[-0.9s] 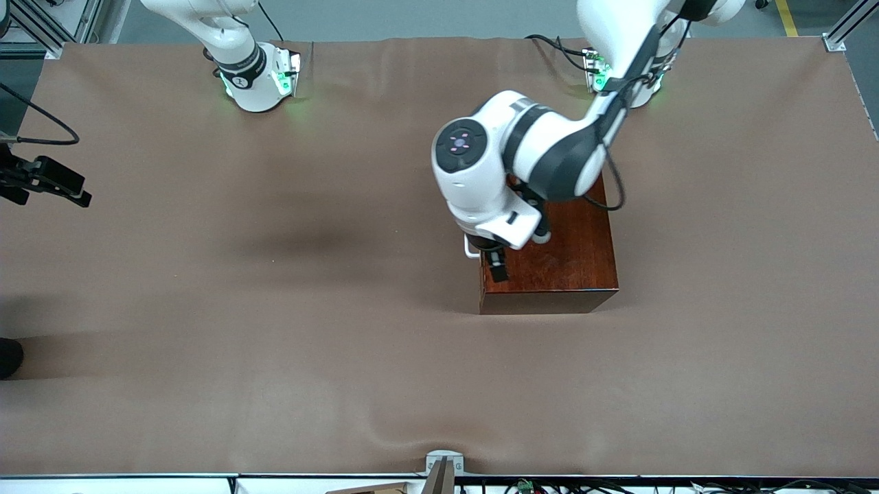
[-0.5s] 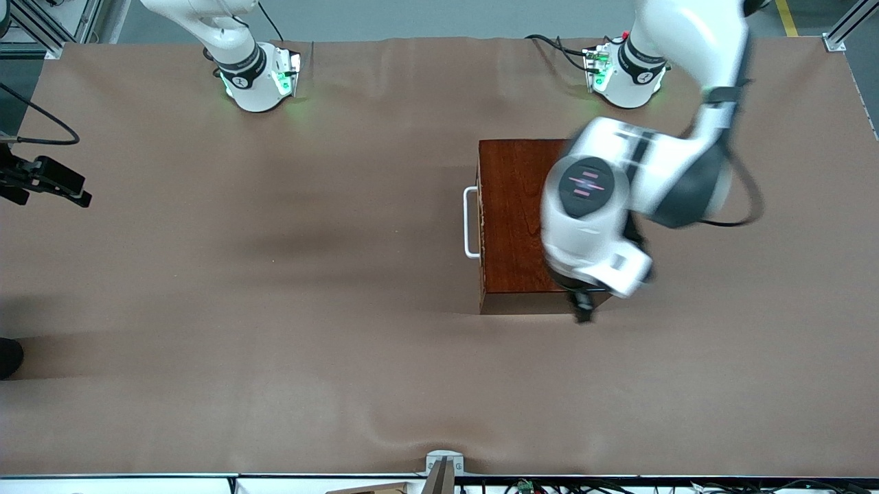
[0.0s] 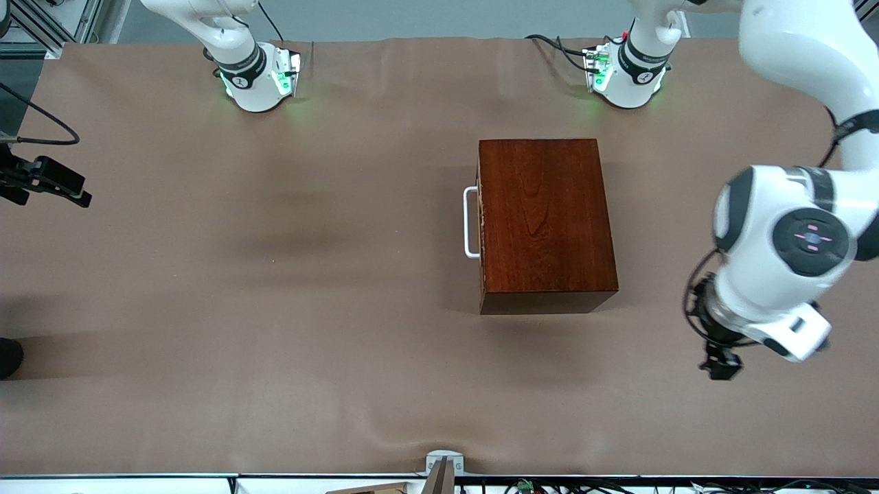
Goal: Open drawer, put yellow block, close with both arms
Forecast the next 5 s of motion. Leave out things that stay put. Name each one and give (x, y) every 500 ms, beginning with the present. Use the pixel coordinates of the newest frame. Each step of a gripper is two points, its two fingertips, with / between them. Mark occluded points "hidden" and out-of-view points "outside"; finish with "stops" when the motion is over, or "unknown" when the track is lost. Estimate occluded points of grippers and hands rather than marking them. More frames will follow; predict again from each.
robot's left gripper: (703, 365)/(693, 315) (712, 378)/(720, 334) (721, 372)/(747, 337) (721, 316)/(763, 296) (721, 240)/(769, 229) (708, 208)/(761, 202) (710, 198)/(765, 193) (717, 196)/(775, 197) (721, 187)/(780, 187) (713, 165)/(774, 166) (720, 159)/(781, 159)
robot's right gripper: (28, 199)/(86, 202) (28, 200)/(86, 202) (32, 204)/(90, 205) (43, 203)/(101, 203) (44, 204)/(103, 204) (44, 204)/(102, 204) (44, 204)/(102, 204) (48, 197)/(105, 200) stops

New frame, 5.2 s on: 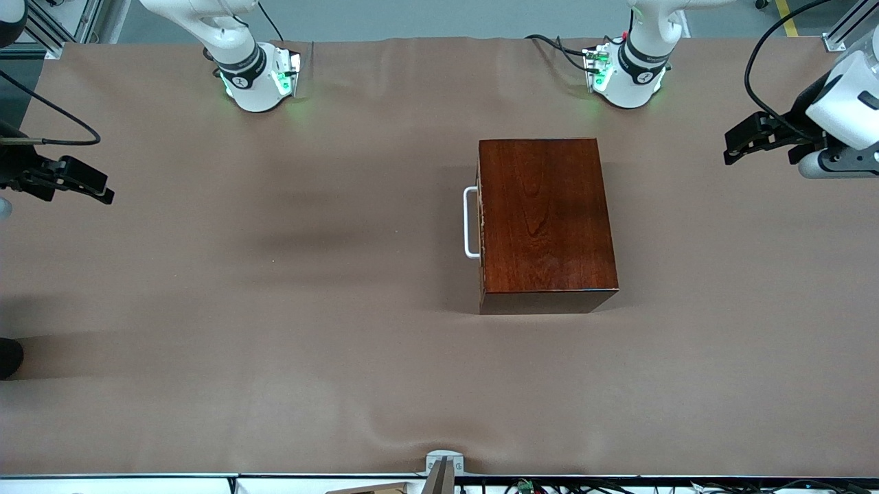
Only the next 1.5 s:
robot's left gripper: (727, 160)/(787, 159) (723, 164)/(782, 162) (722, 187)/(777, 185) (723, 184)/(779, 184)

